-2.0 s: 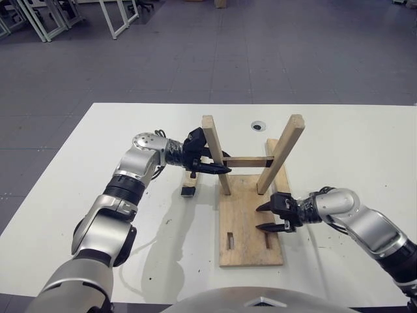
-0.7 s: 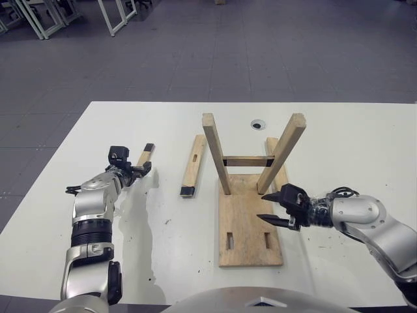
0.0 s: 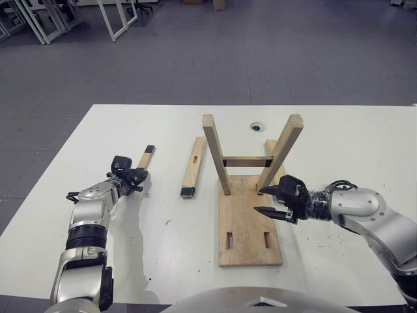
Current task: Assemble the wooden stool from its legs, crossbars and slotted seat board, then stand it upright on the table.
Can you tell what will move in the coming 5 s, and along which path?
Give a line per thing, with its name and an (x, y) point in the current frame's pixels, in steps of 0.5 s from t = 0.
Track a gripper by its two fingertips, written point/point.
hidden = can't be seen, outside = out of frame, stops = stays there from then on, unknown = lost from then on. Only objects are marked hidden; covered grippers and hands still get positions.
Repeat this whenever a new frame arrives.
wooden stool leg: (280, 155) (277, 152) (273, 149) stops
wooden crossbar with black ends: (144, 162) (183, 118) (222, 75) (234, 86) (243, 93) (275, 56) (295, 81) (293, 129) (288, 143) (289, 144) (292, 149)
left gripper: (148, 172)/(137, 170) (183, 141)/(169, 136) (217, 110)/(201, 103) (228, 118)/(215, 110) (235, 123)/(221, 114) (243, 86)/(210, 70) (202, 101)/(167, 92) (168, 137)/(140, 138) (173, 146)/(146, 147) (177, 147)/(151, 148) (179, 147)/(154, 148)
right gripper: (253, 208)/(259, 190) (241, 152)/(248, 142) (228, 96)/(238, 94) (227, 70)/(239, 69) (229, 69)/(239, 68) (272, 25)/(284, 23) (296, 54)/(312, 46) (294, 108)/(309, 100) (291, 122)/(298, 120) (291, 125)/(297, 123) (291, 134)/(300, 130)

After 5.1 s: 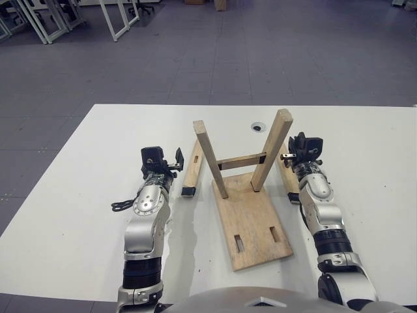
wooden crossbar with black ends: (293, 151) (300, 153) (308, 156) (315, 158) (317, 160) (320, 161) (325, 151) (334, 134) (342, 117) (315, 126) (280, 141)
wooden stool leg with black tip: (287, 171) (295, 175) (302, 178) (309, 181) (310, 182) (310, 183) (310, 172) (310, 155) (309, 137) (276, 148) (235, 167)
left gripper: (179, 147)/(154, 149) (180, 149)/(155, 150) (180, 150)/(156, 151) (181, 151)/(157, 152) (180, 153)/(156, 154) (179, 155)/(155, 156) (176, 157)/(155, 157) (172, 160)/(157, 157) (168, 162)/(159, 157) (187, 170)/(177, 165) (210, 180)/(200, 174)
right gripper: (291, 137)/(302, 132) (303, 122)/(316, 119) (314, 107)/(331, 105) (326, 91)/(345, 91) (330, 98)/(356, 98) (333, 104)/(367, 104) (329, 117)/(361, 117) (319, 135)/(344, 136) (309, 154)/(327, 154) (284, 178)/(298, 172) (256, 204)/(266, 190)

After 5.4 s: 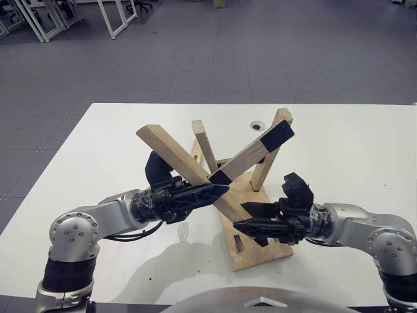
slotted wooden seat board: (251, 220) (252, 220) (253, 220) (251, 216) (245, 204) (247, 202) (243, 197) (238, 190) (232, 182) (231, 178) (232, 178)
wooden stool leg: (210, 158) (210, 159) (211, 160) (208, 158) (202, 150) (203, 149) (199, 145) (194, 139) (188, 132) (188, 128) (191, 127)
wooden stool leg: (272, 149) (272, 149) (272, 149) (265, 146) (254, 135) (253, 132) (249, 128) (242, 122) (235, 116) (234, 113) (238, 115)
wooden crossbar with black ends: (241, 161) (241, 161) (242, 161) (238, 158) (229, 149) (229, 147) (226, 143) (220, 137) (214, 132) (213, 128) (216, 127)
wooden crossbar with black ends: (251, 153) (246, 147) (240, 142) (236, 140) (231, 145) (234, 160) (238, 166) (237, 161) (235, 157) (240, 156) (242, 164)
wooden stool leg with black tip: (203, 182) (201, 178) (196, 174) (193, 171) (191, 167) (200, 177) (207, 183) (206, 177) (205, 172) (210, 169) (211, 173)
wooden stool leg with black tip: (194, 166) (194, 166) (194, 166) (194, 166) (194, 166) (194, 166) (192, 165) (189, 163) (185, 161) stops
left gripper: (229, 188)/(218, 182) (227, 180)/(216, 175) (223, 177)/(212, 172) (221, 174)/(210, 170) (219, 173)/(208, 166) (224, 183)/(213, 174) (229, 187)/(218, 179) (229, 182)/(217, 173) (228, 177)/(217, 167) (232, 176)/(221, 165) (231, 183)/(223, 169)
right gripper: (233, 225)/(240, 205) (239, 222)/(245, 201) (259, 225)/(266, 203) (270, 222)/(279, 201) (265, 206)/(279, 188) (272, 194)/(288, 178) (274, 191)/(290, 175) (273, 195)/(287, 180) (271, 199)/(285, 184) stops

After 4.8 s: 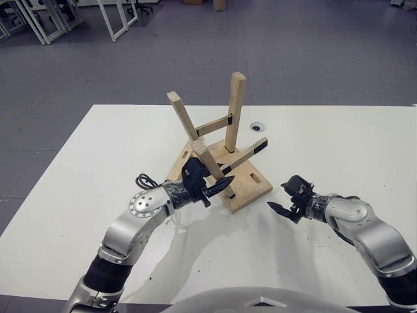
slotted wooden seat board: (232, 176) (231, 181) (235, 182) stops
wooden stool leg: (190, 127) (194, 127) (205, 123) (211, 123) stops
wooden stool leg: (235, 112) (244, 119) (261, 122) stops
wooden crossbar with black ends: (214, 126) (220, 129) (234, 129) stops
wooden crossbar with black ends: (244, 156) (240, 176) (242, 187) stops
wooden stool leg with black tip: (214, 168) (205, 180) (203, 185) (202, 181) stops
wooden stool leg with black tip: (182, 161) (182, 161) (182, 160) (182, 160) (182, 160) (182, 160) (183, 160) (188, 150) (210, 95) (241, 65) (264, 68)
left gripper: (235, 176)/(224, 164) (225, 192)/(220, 176) (223, 201)/(222, 182) (221, 197)/(222, 180) (207, 195)/(204, 170) (190, 190)/(181, 162) (181, 176)/(162, 170) (182, 170)/(169, 167) (188, 138)/(177, 135) (200, 124)/(191, 120) (210, 129)/(201, 122)
right gripper: (267, 202)/(281, 185) (272, 199)/(286, 182) (274, 198)/(288, 181) (255, 202)/(268, 185) (251, 202)/(264, 186) (253, 200)/(266, 184) (261, 191)/(278, 178) (269, 170)/(287, 159) (251, 126)/(261, 119) (234, 89)/(236, 90) (227, 75)/(226, 82)

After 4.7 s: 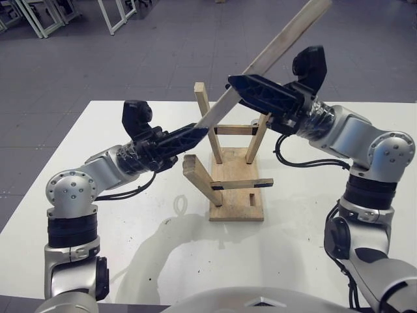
wooden stool leg: (209, 124) (209, 124) (209, 124) (209, 124) (210, 123) (206, 122) (210, 119) (215, 116) (217, 115) (219, 116) (226, 113)
wooden stool leg: (263, 124) (263, 124) (263, 124) (263, 124) (263, 123) (259, 124) (263, 122) (266, 120) (268, 120) (269, 122) (278, 125)
wooden crossbar with black ends: (236, 130) (236, 130) (236, 130) (236, 130) (236, 129) (233, 130) (236, 127) (240, 124) (242, 123) (244, 125) (251, 127)
wooden crossbar with black ends: (242, 184) (242, 184) (242, 184) (242, 184) (244, 182) (234, 183) (233, 175) (235, 171) (235, 170) (235, 171) (240, 169)
wooden stool leg with black tip: (203, 180) (203, 180) (203, 180) (203, 180) (205, 179) (195, 177) (196, 168) (199, 163) (200, 162) (201, 161) (203, 155)
wooden stool leg with black tip: (259, 67) (267, 68) (313, 122) (315, 163) (300, 176) (281, 178) (272, 172) stops
left gripper: (209, 129)/(199, 123) (210, 128)/(202, 121) (188, 116)/(183, 111) (182, 117)/(178, 113) (186, 122)/(180, 119) (188, 120)/(177, 115) (173, 76)/(157, 68) (258, 131)/(225, 114) (263, 140)/(235, 125) (254, 155)/(239, 138) (243, 149)/(228, 134)
right gripper: (228, 78)/(226, 85) (226, 74)/(225, 80) (278, 132)/(279, 126) (285, 177)/(284, 162) (272, 191)/(271, 173) (255, 193)/(255, 175) (248, 187)/(251, 170) (248, 184)/(253, 167) (247, 184)/(253, 167) (247, 185)/(253, 168) (249, 183)/(259, 169)

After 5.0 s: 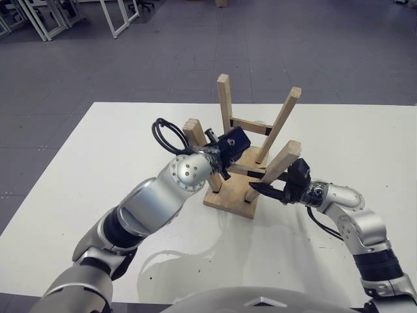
slotted wooden seat board: (237, 180) (238, 183) (237, 183) (233, 178) (232, 173) (242, 169) (239, 165) (239, 164) (240, 164) (243, 164) (245, 164)
wooden stool leg: (226, 113) (227, 116) (224, 118) (217, 116) (215, 112) (225, 109) (225, 105) (225, 104) (227, 104) (236, 104) (244, 102)
wooden stool leg: (278, 125) (279, 128) (275, 127) (268, 122) (265, 117) (274, 115) (273, 112) (273, 110) (274, 111) (282, 113) (289, 114)
wooden crossbar with black ends: (251, 127) (252, 129) (248, 129) (241, 125) (239, 121) (249, 117) (248, 114) (248, 113) (250, 113) (259, 114) (266, 114)
wooden crossbar with black ends: (240, 169) (239, 174) (237, 175) (231, 172) (230, 168) (237, 162) (235, 157) (235, 156) (235, 155) stops
wooden stool leg with black tip: (203, 155) (205, 160) (202, 162) (197, 161) (196, 157) (206, 151) (204, 145) (204, 144) (205, 143) (209, 139) (211, 136)
wooden stool leg with black tip: (273, 171) (276, 176) (273, 175) (268, 171) (266, 166) (271, 161) (268, 156) stops
left gripper: (243, 149)/(228, 134) (248, 142)/(231, 126) (236, 152)/(220, 138) (163, 121)/(138, 114) (166, 163)/(144, 159) (251, 207)/(245, 197) (235, 206)/(226, 198) (233, 181)/(222, 175) (233, 180)/(221, 174) (233, 181)/(222, 175) (218, 186)/(205, 181)
right gripper: (249, 183)/(259, 169) (250, 188)/(258, 173) (248, 188)/(254, 173) (245, 185)/(250, 169) (244, 181)/(249, 165) (251, 178)/(256, 161) (256, 178)/(262, 161) (278, 180)/(289, 161) (252, 107)/(274, 99) (246, 89)/(271, 85) (272, 118)/(294, 107)

